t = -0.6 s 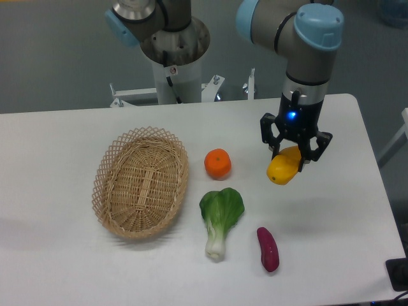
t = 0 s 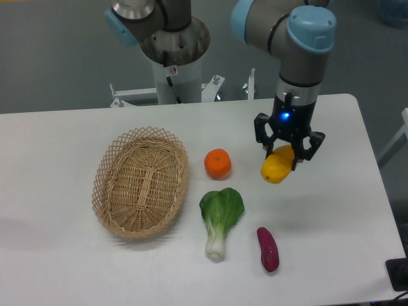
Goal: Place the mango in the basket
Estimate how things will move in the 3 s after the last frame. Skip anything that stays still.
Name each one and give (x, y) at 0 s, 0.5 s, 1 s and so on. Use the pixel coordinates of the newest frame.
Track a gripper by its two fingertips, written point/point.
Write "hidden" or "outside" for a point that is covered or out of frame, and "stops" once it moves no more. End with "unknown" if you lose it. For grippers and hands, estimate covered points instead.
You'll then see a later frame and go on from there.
yellow mango: (278, 164) (232, 172) (186, 180) (154, 185) (142, 185) (142, 191) (142, 194)
black robot gripper: (269, 157)/(294, 167) (222, 166)/(246, 174) (175, 174)/(199, 182) (143, 179)/(166, 187) (129, 181)/(152, 187) (132, 184)/(163, 192) (134, 186)/(171, 195)

